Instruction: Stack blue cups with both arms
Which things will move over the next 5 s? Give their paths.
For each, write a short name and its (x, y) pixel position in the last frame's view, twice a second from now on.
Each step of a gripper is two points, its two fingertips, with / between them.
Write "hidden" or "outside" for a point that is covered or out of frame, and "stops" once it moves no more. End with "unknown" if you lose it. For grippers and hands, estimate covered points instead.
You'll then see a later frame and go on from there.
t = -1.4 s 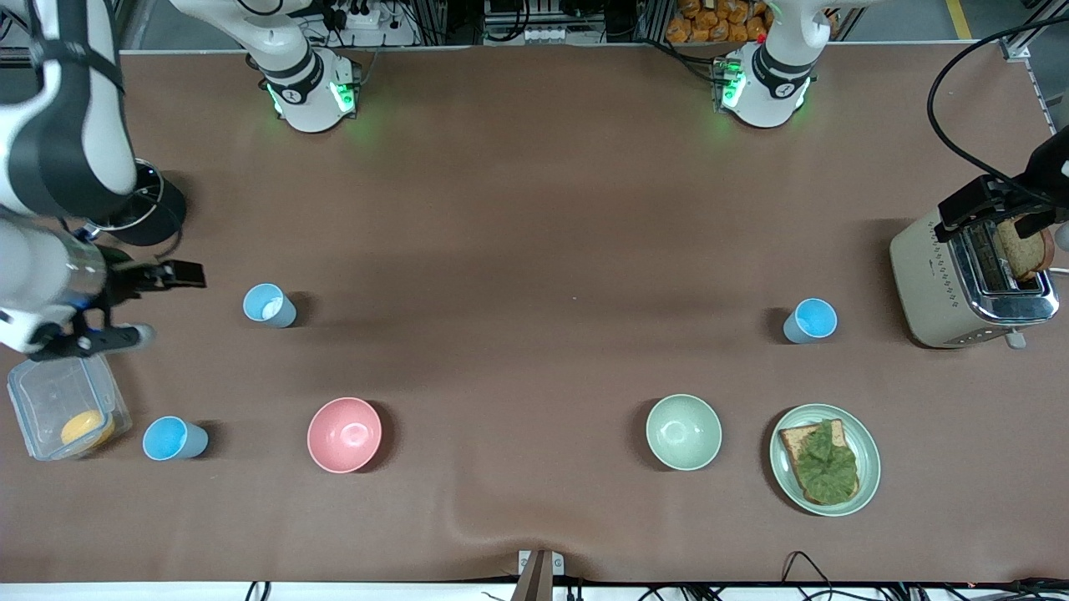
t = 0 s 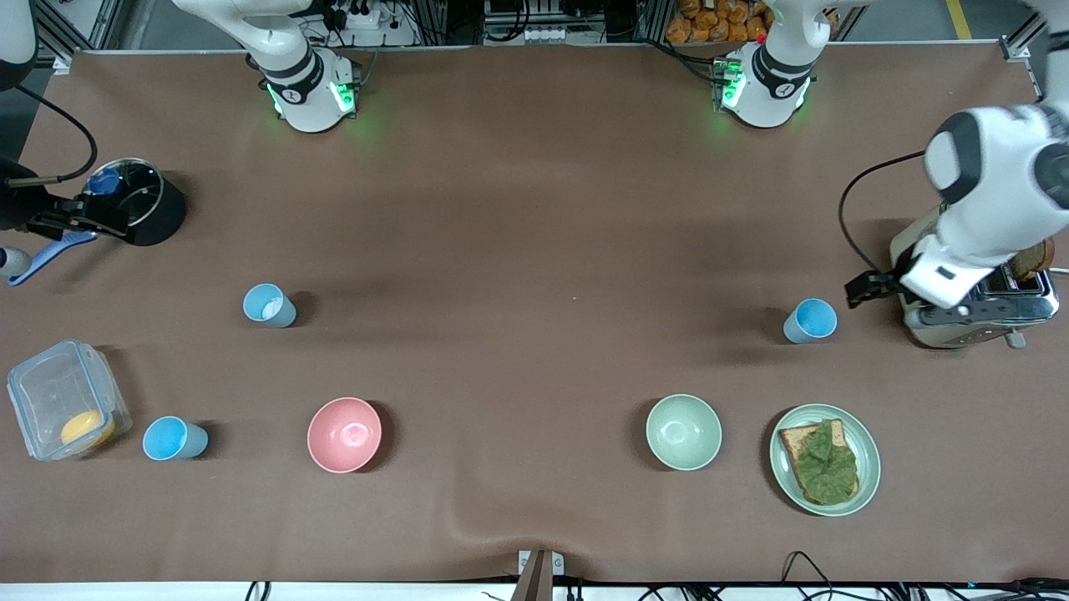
pale blue cup: (269, 305) (269, 305) (269, 305) (269, 305) (269, 305) (269, 305) (269, 305) (269, 305) (298, 302) (375, 303) (459, 305)
bright blue cup: (810, 321) (805, 325) (799, 329) (794, 334) (765, 325) (747, 321) (743, 323) (730, 322) (744, 321) (767, 317) (792, 314)
robot's left gripper: (851, 305)/(903, 300) (815, 319)/(861, 315) (808, 321)/(843, 318) (821, 336)/(824, 336) (782, 318)/(783, 318) (775, 319)/(776, 319) (774, 321)/(775, 321) (759, 319)/(760, 319) (772, 321)/(772, 320) (833, 313)/(834, 313) (838, 312)/(839, 312)
robot's right gripper: (66, 235)/(132, 237) (69, 235)/(135, 238) (71, 237)/(136, 240) (78, 243)/(142, 246) (133, 276)/(189, 276) (178, 301)/(227, 299) (213, 310)/(257, 306) (245, 302)/(263, 301) (279, 299)/(280, 299) (376, 297)/(377, 297) (472, 295)/(474, 295)

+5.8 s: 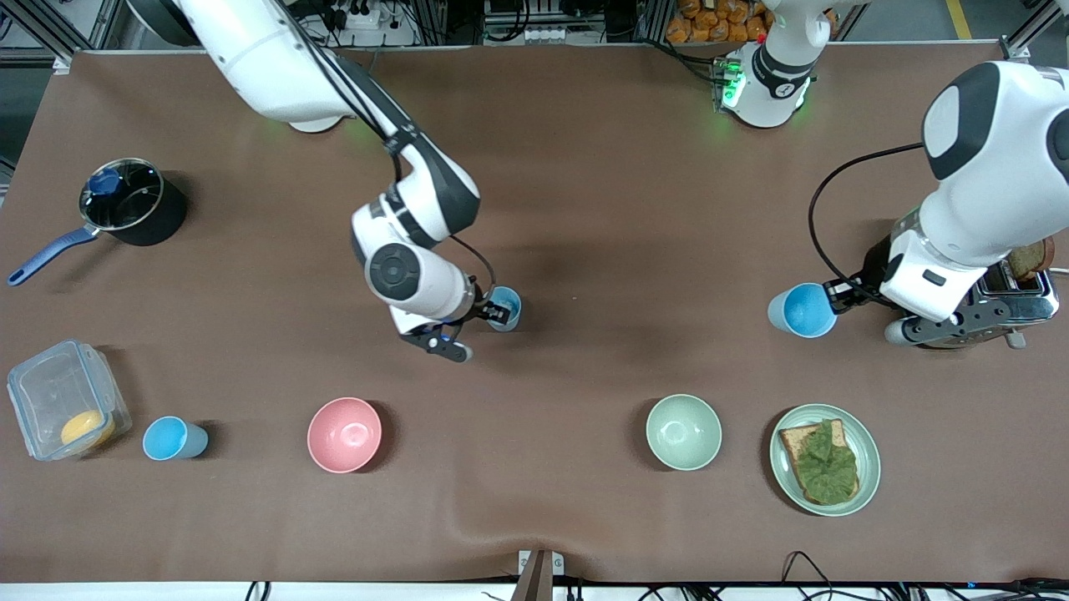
bright blue cup: (802, 311) (715, 295) (612, 281) (562, 285) (511, 290) (501, 296) stops
robot's left gripper: (835, 310)/(836, 309) (744, 285)/(745, 285) (636, 275)/(637, 275) (557, 268)/(557, 268) (526, 279)/(527, 279) (518, 282)/(518, 282) (516, 292)/(517, 292) (505, 307)/(532, 298) (672, 346)/(723, 315) (866, 328)/(927, 306) (914, 266)/(979, 251)
robot's right gripper: (473, 304)/(500, 314) (372, 299)/(419, 311) (232, 288)/(282, 299) (105, 275)/(163, 282) (73, 268)/(138, 272) (74, 267)/(138, 270) (77, 266)/(141, 271) (79, 266)/(143, 270) stops

